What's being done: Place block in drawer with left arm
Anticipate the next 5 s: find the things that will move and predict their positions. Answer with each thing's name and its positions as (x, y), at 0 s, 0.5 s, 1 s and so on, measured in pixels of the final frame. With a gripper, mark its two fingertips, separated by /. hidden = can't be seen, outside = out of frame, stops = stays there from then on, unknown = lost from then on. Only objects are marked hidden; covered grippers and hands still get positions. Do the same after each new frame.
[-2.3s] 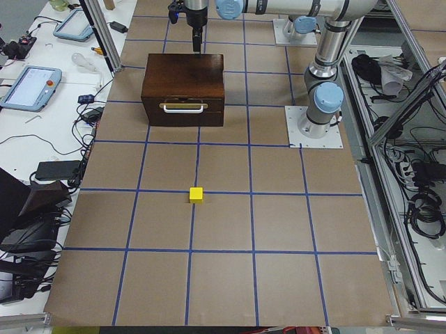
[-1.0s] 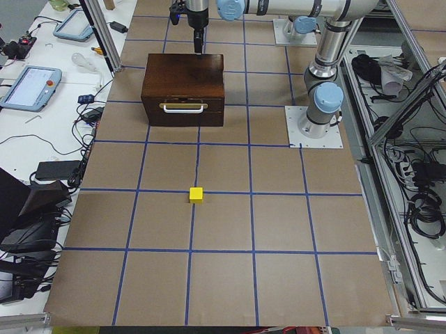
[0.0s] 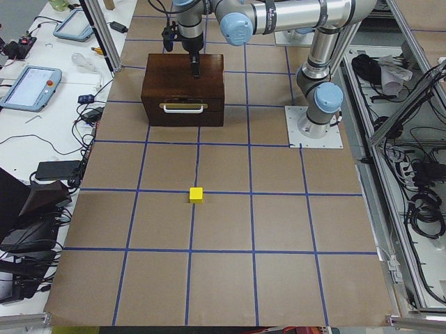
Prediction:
robot's left gripper: (197, 78)/(196, 61) (194, 107)/(193, 88) (190, 126)/(190, 106) (189, 129)/(189, 110) (189, 127)/(190, 108) (187, 126)/(188, 107) (186, 128)/(188, 109) (186, 128)/(187, 109) (186, 129)/(187, 110) stops

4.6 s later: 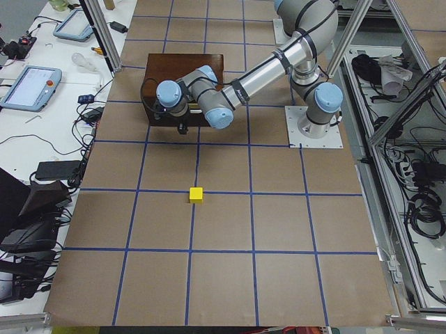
wooden drawer with white handle: (184, 89) (184, 91) (184, 94) (184, 98) (183, 102) (183, 107) (183, 109) stops
robot's left gripper: (186, 130)/(188, 111) (186, 132)/(188, 113) (187, 136)/(188, 117) (188, 141)/(188, 122) (189, 146)/(189, 127) (190, 151)/(190, 131) (190, 153)/(189, 133) (190, 156)/(189, 136) (189, 156)/(188, 136) (188, 154)/(187, 134) (188, 146)/(187, 125)

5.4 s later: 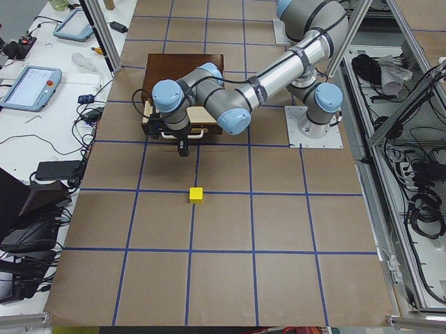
yellow block: (197, 195) (197, 195) (197, 195) (197, 195) (197, 195) (197, 195) (197, 195) (197, 195) (198, 196) (195, 196) (191, 178)
robot's left gripper: (187, 153)/(187, 133) (181, 167)/(187, 147) (180, 185)/(195, 168) (176, 188)/(197, 181) (180, 190)/(202, 188) (184, 193)/(205, 191) (187, 194)/(208, 192) (188, 195)/(209, 194) (191, 196)/(206, 196) (192, 197)/(204, 197) (184, 188)/(197, 188)

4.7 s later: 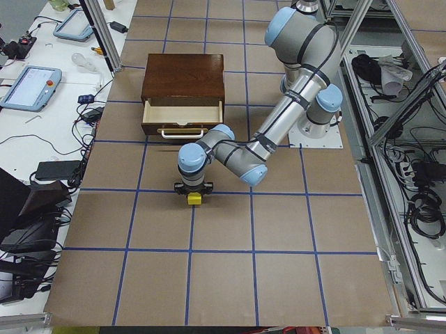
yellow block: (194, 196) (189, 166) (183, 135) (181, 115) (183, 108) (184, 110) (186, 111) (188, 112) (188, 114) stops
robot's left gripper: (189, 196)/(201, 196) (182, 177)/(195, 177) (176, 138)/(190, 138) (175, 111)/(188, 112) (179, 109)/(191, 111) (179, 111)/(191, 111) (181, 112)/(193, 112) (184, 114)/(195, 114) (185, 117)/(196, 116) (180, 116)/(197, 114) (175, 104)/(196, 100)

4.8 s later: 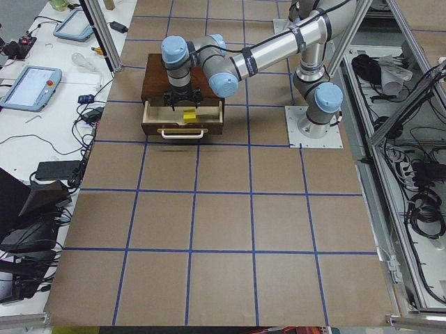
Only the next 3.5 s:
robot's left gripper: (175, 109)/(196, 107) (177, 88)/(198, 82) (187, 68)/(204, 59) (196, 60)/(207, 48) (198, 57)/(205, 43) (200, 56)/(203, 42) stops

